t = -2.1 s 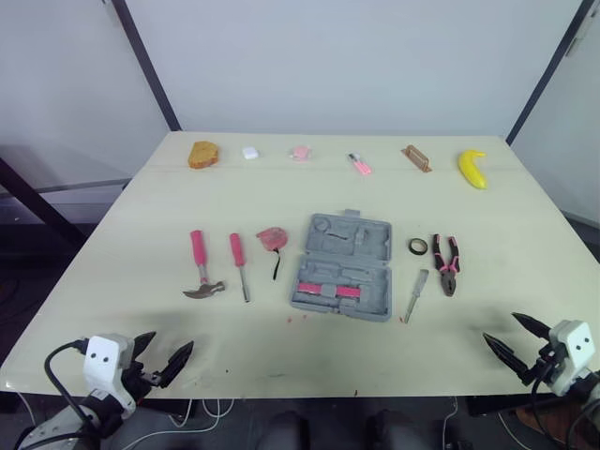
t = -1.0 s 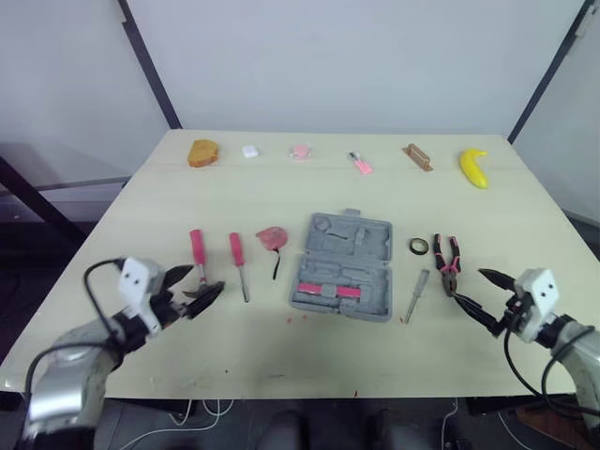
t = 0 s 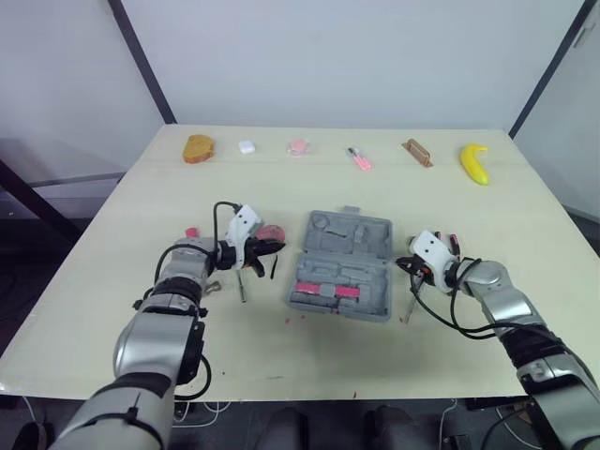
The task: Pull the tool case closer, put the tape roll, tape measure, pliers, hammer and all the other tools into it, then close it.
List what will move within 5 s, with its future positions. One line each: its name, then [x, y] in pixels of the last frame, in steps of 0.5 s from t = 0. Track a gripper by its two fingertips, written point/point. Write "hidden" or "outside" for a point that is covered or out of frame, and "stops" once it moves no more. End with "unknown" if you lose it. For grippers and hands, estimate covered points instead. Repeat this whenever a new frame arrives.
grey tool case: [344, 267] [342, 266] [339, 265] [337, 271] [334, 281] [335, 296] [337, 312] [340, 323] [338, 329] [335, 333] [337, 334]
left gripper: [278, 241]/[286, 244] [287, 246]/[293, 248] [296, 250]/[300, 252] [296, 258]/[300, 260] [292, 267]/[296, 270] [290, 286]/[293, 288] [289, 303]/[292, 305] [291, 312]/[294, 315] [289, 316]/[292, 319] stops
right gripper: [399, 259]/[395, 262] [391, 259]/[387, 262] [382, 260]/[378, 262] [379, 266]/[376, 269] [378, 277]/[375, 279] [379, 291]/[376, 293] [382, 305]/[379, 307] [386, 316]/[383, 318] [387, 318]/[384, 321] stops

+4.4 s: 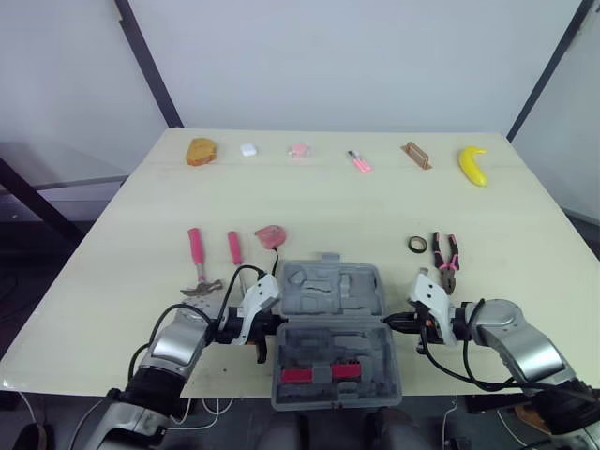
grey tool case: [335, 333] [337, 334] [339, 335] [341, 336] [343, 339] [344, 343] [345, 350] stops
left gripper: [285, 319]/[288, 322] [287, 320]/[290, 323] [289, 321]/[292, 324] [291, 323]/[295, 326] [292, 327]/[296, 330] [293, 331]/[297, 333] [293, 336]/[297, 338] stops
right gripper: [384, 319]/[382, 321] [385, 321]/[383, 323] [386, 323]/[384, 326] [388, 326]/[385, 329] [390, 329]/[387, 331] [392, 333]/[389, 335] [393, 340]/[391, 341] [394, 342]/[391, 344] [394, 342]/[391, 344] [394, 343]/[392, 345] [398, 341]/[396, 344]

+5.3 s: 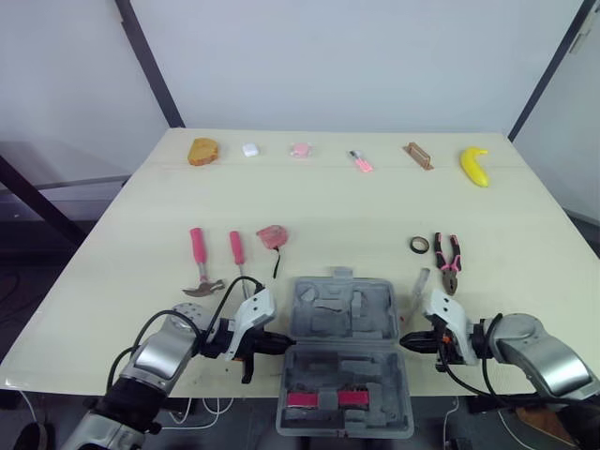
black tape roll: [417, 246] [417, 246] [417, 246] [417, 246] [417, 246] [417, 246] [417, 246] [417, 246] [417, 246] [417, 246] [387, 255]
left gripper: [292, 340]/[296, 343] [264, 338]/[267, 342] [198, 325]/[213, 334] [142, 320]/[170, 333] [151, 312]/[183, 331] [225, 268]/[247, 301] [267, 250]/[285, 291] [269, 248]/[289, 288] [267, 252]/[287, 291] [264, 255]/[285, 294] [241, 271]/[261, 312]
right gripper: [401, 339]/[398, 342] [431, 322]/[429, 325] [502, 323]/[487, 331] [564, 330]/[536, 343] [551, 312]/[522, 333] [469, 247]/[454, 278] [420, 233]/[417, 264] [412, 239]/[412, 265] [413, 241]/[414, 260] [414, 244]/[416, 254] [386, 253]/[389, 261]

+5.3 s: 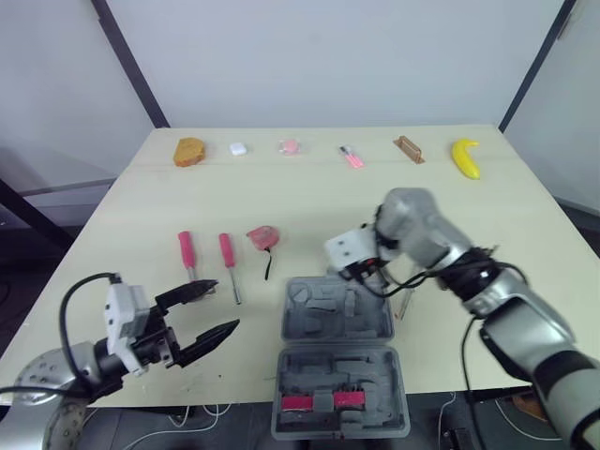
black tape roll: [349, 272] [299, 292] [300, 295] [301, 295] [302, 294] [300, 293] [300, 293] [303, 292] stops
left gripper: [218, 281]/[240, 321] [191, 290]/[215, 329] [193, 285]/[217, 322] [197, 286]/[221, 322] [199, 286]/[223, 323] [201, 286]/[225, 323] [205, 285]/[227, 323] [202, 284]/[226, 319] [186, 288]/[214, 314] [145, 308]/[182, 321] [125, 317]/[166, 324]
right gripper: [349, 269]/[352, 278] [299, 289]/[302, 297] [299, 293]/[302, 301] [300, 292]/[303, 300] [296, 287]/[297, 296] [288, 277]/[286, 288] [292, 286]/[291, 295] [321, 269]/[319, 279] [386, 262]/[380, 270] [483, 290]/[464, 299] [523, 312]/[493, 328]

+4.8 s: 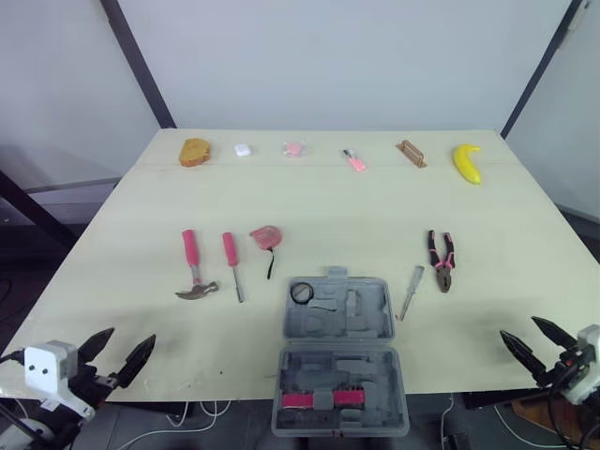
pink tape measure: [271, 238] [271, 238] [271, 238] [272, 238] [273, 238] [275, 237] [274, 241] [273, 248] [269, 262] [258, 301] [247, 340]
left gripper: [114, 328]/[156, 335] [142, 299]/[182, 308] [207, 268]/[242, 272] [250, 249]/[281, 248] [259, 247]/[288, 245] [269, 246]/[295, 241] [271, 252]/[291, 248] [267, 264]/[279, 262] [262, 281]/[266, 281] [249, 324]/[254, 324] [235, 368]/[241, 367]
right gripper: [532, 317]/[500, 330] [510, 304]/[484, 324] [469, 283]/[451, 314] [443, 268]/[429, 306] [438, 263]/[424, 301] [434, 257]/[418, 296] [429, 258]/[414, 299] [424, 263]/[411, 306] [419, 269]/[409, 314] [414, 280]/[409, 330] [410, 292]/[410, 345]

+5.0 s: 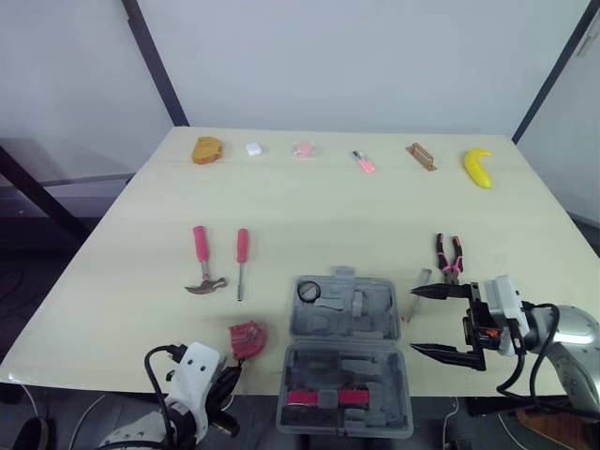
pink tape measure: [247, 340] [245, 348] [244, 351] [244, 351] [244, 351] [244, 351] [247, 350] [295, 318] [337, 299] [357, 294] [375, 299]
left gripper: [235, 368]/[241, 367] [232, 375]/[238, 374] [217, 364]/[243, 382] [227, 335]/[252, 375] [232, 332]/[234, 382] [241, 331]/[243, 374] [248, 331]/[250, 371] [297, 298]/[296, 341] [340, 277]/[338, 321] [361, 271]/[359, 316] [358, 265]/[357, 315]
right gripper: [410, 292]/[410, 345] [408, 292]/[409, 347] [405, 295]/[409, 352] [404, 295]/[408, 350] [404, 292]/[405, 348] [403, 290]/[403, 344] [400, 287]/[399, 340] [393, 284]/[386, 322] [374, 284]/[364, 300] [360, 287]/[353, 289] [382, 296]/[376, 297]

